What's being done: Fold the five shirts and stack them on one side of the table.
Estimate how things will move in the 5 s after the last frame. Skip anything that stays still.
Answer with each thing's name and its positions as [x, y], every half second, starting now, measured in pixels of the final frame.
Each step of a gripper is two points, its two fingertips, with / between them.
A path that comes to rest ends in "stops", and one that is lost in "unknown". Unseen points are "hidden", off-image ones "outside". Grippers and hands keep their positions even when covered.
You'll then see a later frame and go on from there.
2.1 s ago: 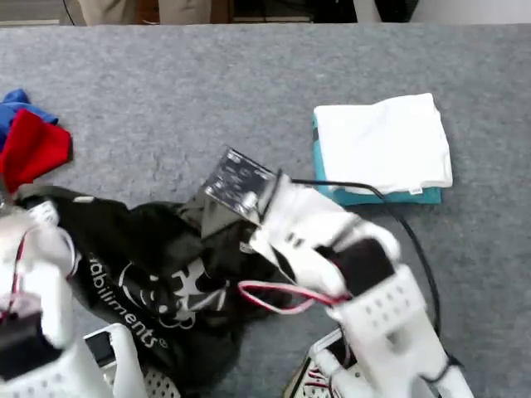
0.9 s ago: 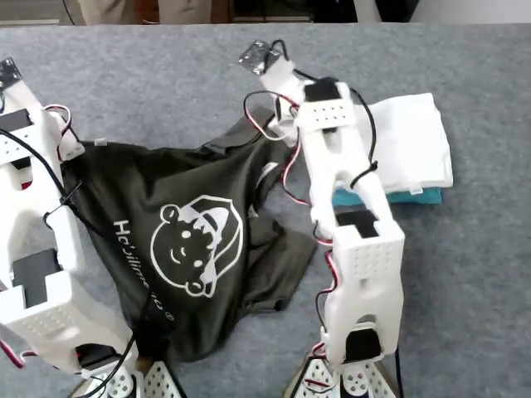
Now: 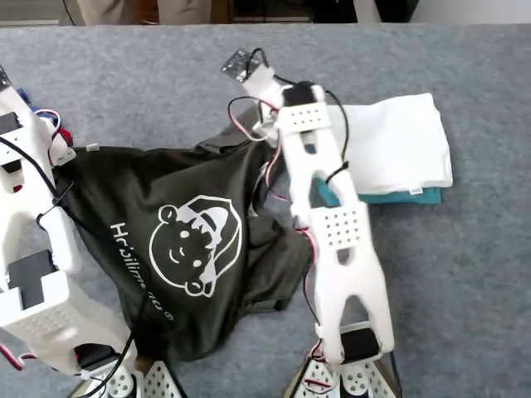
dark olive printed T-shirt: [187, 231] [185, 230] [184, 230] [185, 230] [186, 231] [185, 234] [183, 233] [183, 234] [183, 236] [187, 269] [192, 266]
left gripper: [56, 159]/[62, 157] [52, 162]/[58, 159] [52, 162]/[58, 159] [54, 168]/[60, 165] [55, 177]/[61, 175] [48, 189]/[54, 187] [39, 187]/[45, 184] [41, 189]/[47, 187] [45, 194]/[51, 192] [47, 194]/[53, 192] [51, 190]/[57, 187]
right gripper: [251, 142]/[277, 125] [224, 125]/[246, 105] [207, 119]/[223, 104] [219, 128]/[227, 120] [249, 161]/[255, 156] [267, 189]/[274, 184] [274, 195]/[289, 184] [247, 192]/[270, 175] [243, 215]/[251, 208] [265, 279]/[272, 274] [255, 260]/[276, 240]

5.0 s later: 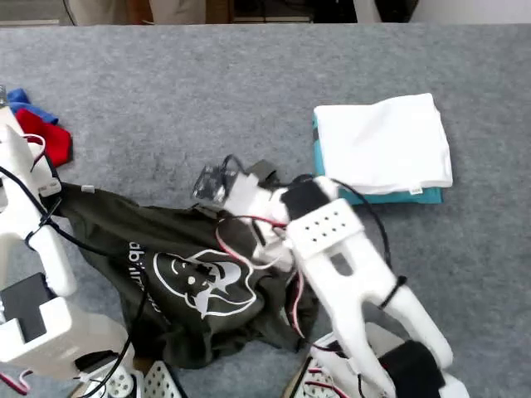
dark olive printed T-shirt: [192, 266] [193, 265] [194, 263] [194, 262] [193, 261] [192, 260] [193, 258] [193, 256] [192, 250] stops
left gripper: [51, 190]/[57, 187] [51, 187]/[57, 185] [53, 185]/[59, 182] [58, 180]/[63, 177] [59, 175]/[64, 173] stops
right gripper: [255, 260]/[276, 240] [244, 220]/[265, 203] [233, 179]/[254, 164] [229, 179]/[251, 163] [221, 204]/[243, 187] [207, 192]/[227, 174] [222, 183]/[242, 166] [237, 189]/[254, 175] [232, 162]/[238, 157] [245, 161]/[252, 156] [257, 175]/[263, 170]

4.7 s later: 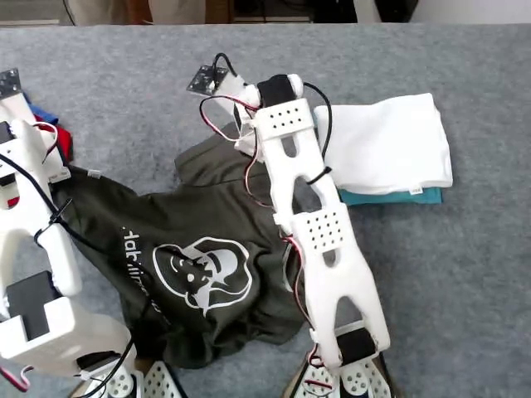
dark olive printed T-shirt: [193, 246] [193, 246] [191, 249] [191, 249] [191, 249] [191, 249] [191, 249] [191, 249] [192, 245] [195, 203] [211, 214]
left gripper: [59, 174]/[65, 172] [58, 174]/[64, 172] [55, 177]/[61, 176] [55, 178]/[61, 177] [56, 179]/[61, 177] [56, 179]/[61, 177] [56, 179]/[61, 177] [57, 181]/[62, 179] [56, 182]/[62, 180] [27, 154]/[34, 151] [5, 189]/[11, 185]
right gripper: [251, 161]/[257, 156] [261, 185]/[267, 180] [265, 197]/[275, 192] [257, 174]/[275, 164] [252, 161]/[276, 149] [255, 165]/[280, 154] [259, 165]/[277, 157] [263, 163]/[272, 158] [264, 140]/[270, 136] [282, 53]/[292, 49] [366, 77]/[382, 72]

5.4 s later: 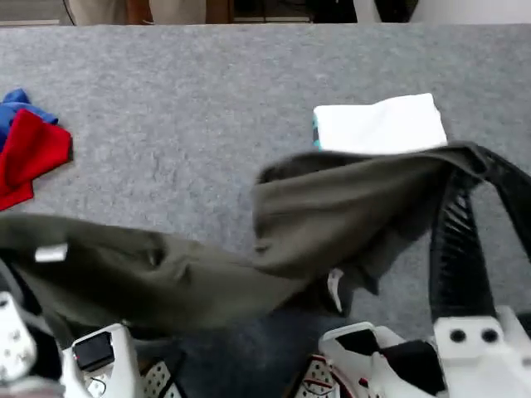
dark olive printed T-shirt: [232, 261] [232, 261] [241, 278] [261, 257] [282, 236] [241, 197] [209, 176] [215, 192] [220, 207] [225, 216] [229, 221]
left gripper: [0, 259]/[4, 255] [0, 277]/[4, 273] [0, 336]/[4, 330] [0, 324]/[4, 318] [0, 312]/[4, 307] [9, 203]/[16, 199] [27, 129]/[35, 127] [54, 146]/[61, 144] [81, 163]/[88, 162] [95, 206]/[101, 205] [104, 245]/[111, 244]
right gripper: [460, 166]/[483, 159] [485, 181]/[506, 172] [519, 162]/[529, 156] [514, 124]/[529, 119] [509, 86]/[527, 82] [392, 35]/[406, 32] [306, 18]/[316, 16] [307, 58]/[316, 55] [308, 99]/[315, 94] [318, 166]/[326, 161] [333, 226]/[341, 220]

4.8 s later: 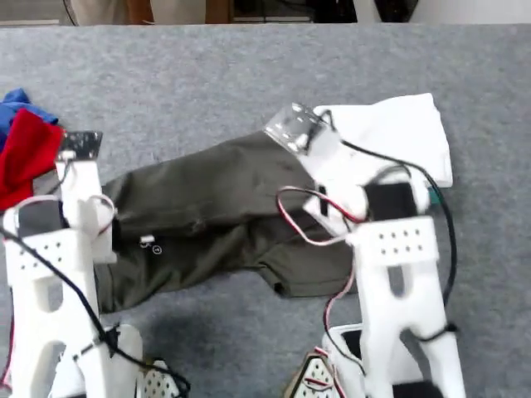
left gripper: [101, 235]/[108, 235] [108, 259]/[115, 259] [106, 260]/[118, 260] [101, 255]/[119, 255] [96, 250]/[121, 250] [106, 238]/[130, 235] [108, 235]/[132, 230] stops
right gripper: [326, 211]/[334, 205] [344, 249]/[351, 243] [336, 250]/[349, 240] [321, 242]/[342, 227] [307, 235]/[334, 215] [273, 225]/[299, 208] [270, 243]/[295, 228] [279, 279]/[303, 261] [280, 288]/[303, 269] [298, 260]/[309, 251] [286, 271]/[297, 263]

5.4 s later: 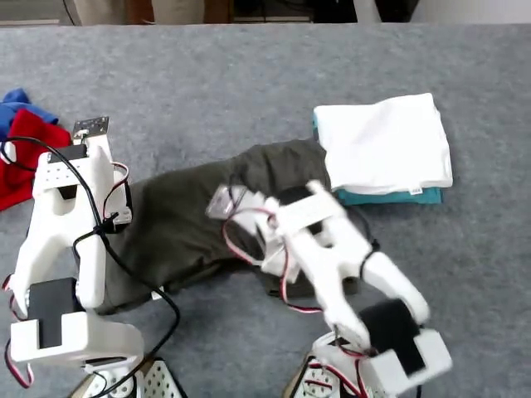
dark olive printed T-shirt: [229, 222] [227, 223] [225, 223] [222, 224] [222, 224] [220, 225] stops
left gripper: [109, 234]/[133, 229] [99, 235]/[121, 229] [99, 239]/[119, 230] [87, 235]/[107, 225] [95, 260]/[117, 252] [98, 297]/[119, 288] [85, 288]/[106, 280] [75, 278]/[96, 271] [76, 281]/[98, 274] stops
right gripper: [277, 280]/[287, 272] [275, 192]/[299, 172] [291, 158]/[316, 143] [297, 144]/[323, 129] [293, 167]/[321, 151] [299, 222]/[325, 206] [300, 236]/[325, 217] [305, 264]/[323, 240] [311, 304]/[321, 277] [306, 303]/[312, 279] [296, 298]/[301, 278]

